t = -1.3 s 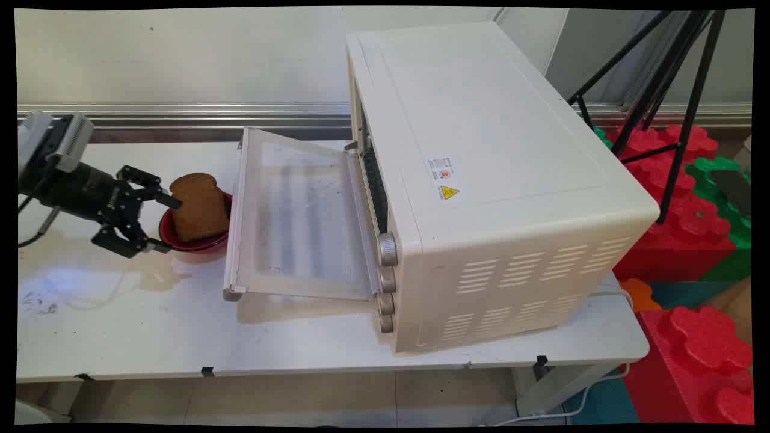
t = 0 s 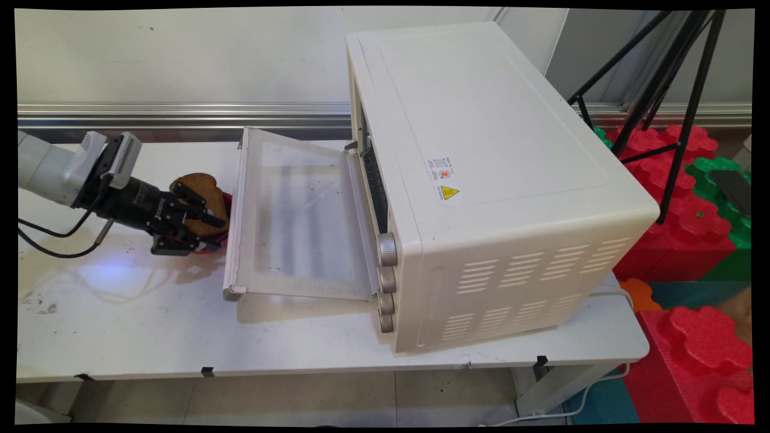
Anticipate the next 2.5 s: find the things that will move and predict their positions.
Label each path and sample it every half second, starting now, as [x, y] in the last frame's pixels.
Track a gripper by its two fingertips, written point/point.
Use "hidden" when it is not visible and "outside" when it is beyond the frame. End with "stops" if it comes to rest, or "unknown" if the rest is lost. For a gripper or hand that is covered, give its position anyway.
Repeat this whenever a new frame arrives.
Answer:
oven door with glass panel: [297, 216] [297, 216] [297, 216] [297, 213] [300, 207] [305, 197]
black robot gripper: [224, 224]/[218, 247] [229, 224]/[225, 239] [235, 224]/[232, 231] [239, 217]/[237, 223] [247, 206]/[244, 212] [261, 189]/[260, 196]

